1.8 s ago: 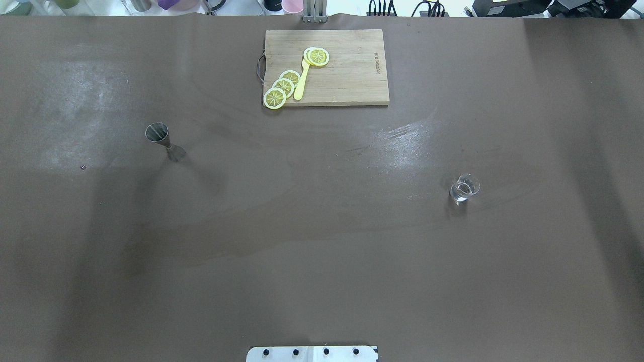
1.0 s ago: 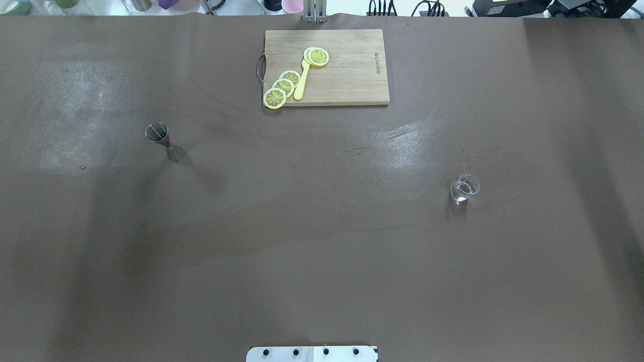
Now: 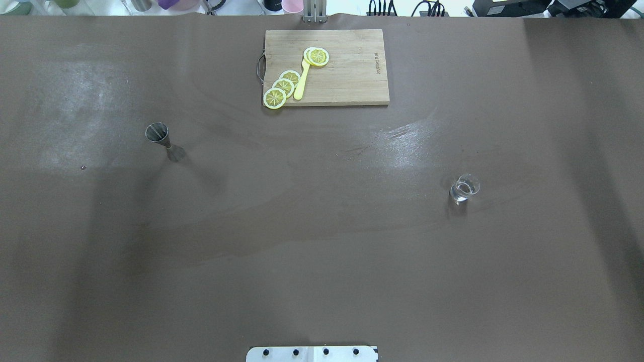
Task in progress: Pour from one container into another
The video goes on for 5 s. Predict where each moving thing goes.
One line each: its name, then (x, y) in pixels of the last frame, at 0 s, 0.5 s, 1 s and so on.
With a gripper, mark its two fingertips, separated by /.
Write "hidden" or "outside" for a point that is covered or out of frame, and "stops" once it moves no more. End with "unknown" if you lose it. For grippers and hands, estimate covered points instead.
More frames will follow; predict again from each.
robot's right gripper: outside outside outside outside outside outside outside outside (635, 124)/outside (599, 132)/(630, 116) (573, 133)/(598, 113)

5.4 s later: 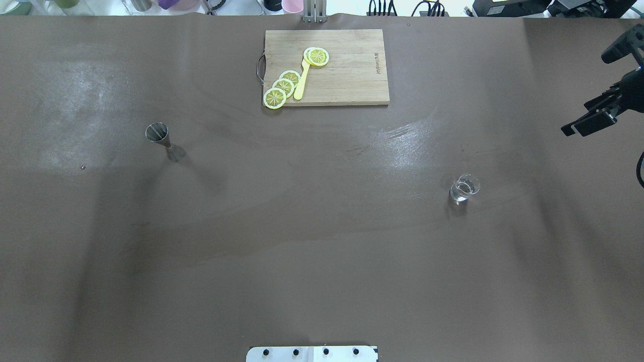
robot's right gripper: (563, 132)/(585, 110) (541, 139)/(556, 113) (524, 156)/(533, 124) (518, 165)/(523, 131) (520, 173)/(522, 136) (514, 188)/(513, 150) (496, 199)/(494, 162) (485, 205)/(482, 170) (481, 209)/(477, 174) (475, 204)/(472, 169) (470, 204)/(467, 170)

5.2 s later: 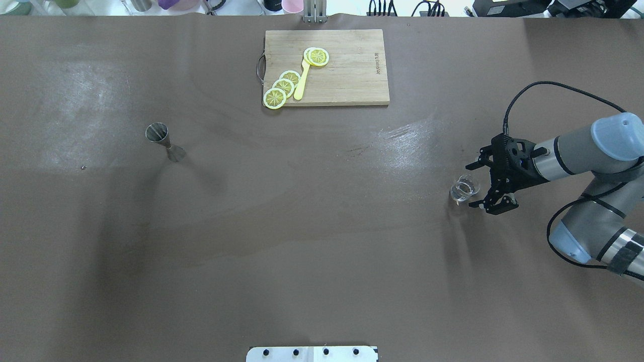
small clear glass cup: (464, 189) (464, 189) (464, 189) (464, 188) (463, 187) (463, 185) (473, 171) (483, 156) (485, 141) (483, 125) (480, 114)
robot's left gripper: outside outside outside/(24, 120) outside/(30, 117) (6, 96)/(40, 124) (7, 111)/(38, 139) (22, 117)/(58, 141) (52, 154)/(91, 171) (66, 171)/(106, 180) (88, 174)/(126, 177) (105, 170)/(142, 169)
robot's right gripper: (469, 205)/(466, 170) (462, 205)/(459, 171) (460, 203)/(458, 172) (460, 202)/(458, 175) (459, 200)/(458, 177) (458, 196)/(457, 178) (464, 183)/(464, 165) (477, 164)/(479, 146) (479, 157)/(480, 139) (474, 136)/(476, 118) (472, 126)/(474, 108)

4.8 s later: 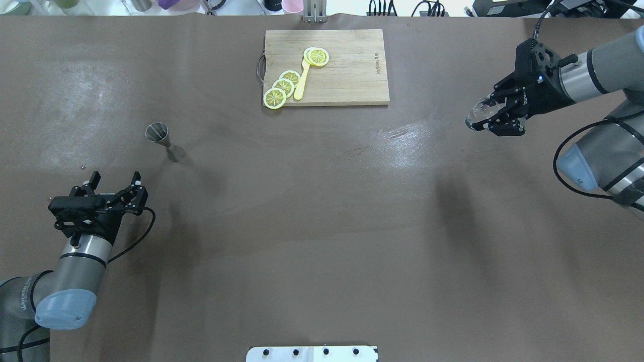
steel jigger: (165, 142) (165, 142) (165, 142) (165, 142) (165, 142) (166, 140) (172, 135) (190, 136) (210, 146) (219, 150) (228, 154)
small clear glass cup: (481, 115) (477, 113) (473, 113) (469, 114) (465, 115) (462, 116) (461, 116) (461, 114) stops
robot's left gripper: (100, 172)/(138, 173) (120, 158)/(155, 156) (143, 147)/(176, 144) (150, 146)/(182, 143) (154, 142)/(182, 140) (164, 137)/(179, 135) (172, 133)/(180, 132) (196, 132)/(205, 132) (230, 146)/(240, 148) (229, 142)/(239, 144) (230, 147)/(239, 149)
robot's right gripper: (473, 128)/(475, 110) (470, 126)/(472, 108) (463, 126)/(466, 107) (461, 124)/(464, 105) (455, 129)/(458, 109) (452, 132)/(456, 112) (452, 133)/(455, 113) (452, 129)/(456, 108) stops

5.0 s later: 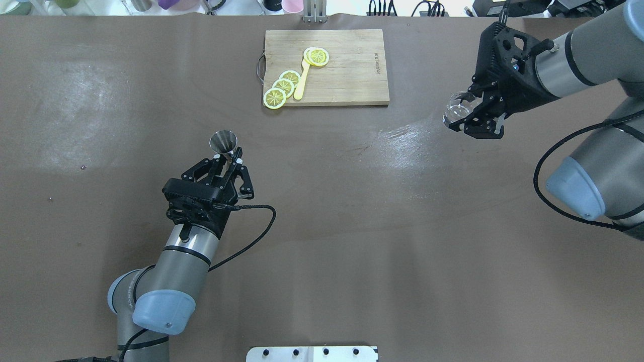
steel jigger: (227, 153) (231, 165) (259, 169) (286, 165) (307, 152) (323, 143) stops
small clear glass cup: (459, 112) (460, 113) (442, 116) (424, 120) (405, 124) (386, 127) (374, 131) (367, 132) (360, 128) (356, 126) (352, 123)
robot's left gripper: (230, 146)/(239, 148) (231, 160)/(240, 163) (261, 163)/(270, 166) (286, 161)/(294, 165) (309, 141)/(317, 146) (319, 138)/(328, 143) stops
robot's right gripper: (451, 128)/(454, 106) (452, 131)/(455, 108) (434, 131)/(436, 108) (414, 137)/(416, 113) (397, 141)/(398, 118) (381, 147)/(382, 123) (372, 156)/(373, 132) (364, 155)/(366, 132) (360, 153)/(362, 130) (356, 147)/(358, 124) (357, 145)/(360, 123)

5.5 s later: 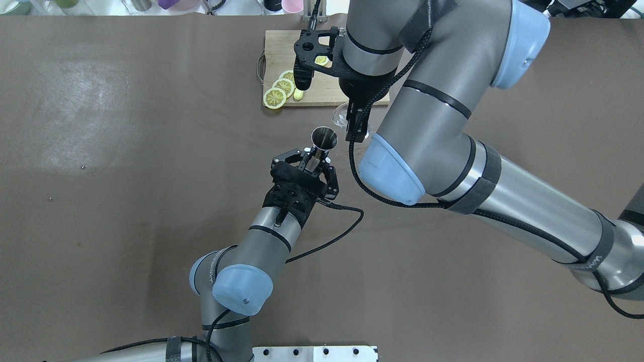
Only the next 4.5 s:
robot's right gripper: (351, 141)/(354, 119) (348, 143)/(350, 121) (353, 149)/(354, 127) (356, 150)/(357, 128) (352, 144)/(353, 123) (352, 142)/(353, 121) (352, 148)/(354, 127) (350, 148)/(352, 128) (351, 147)/(352, 126) (369, 142)/(369, 120)

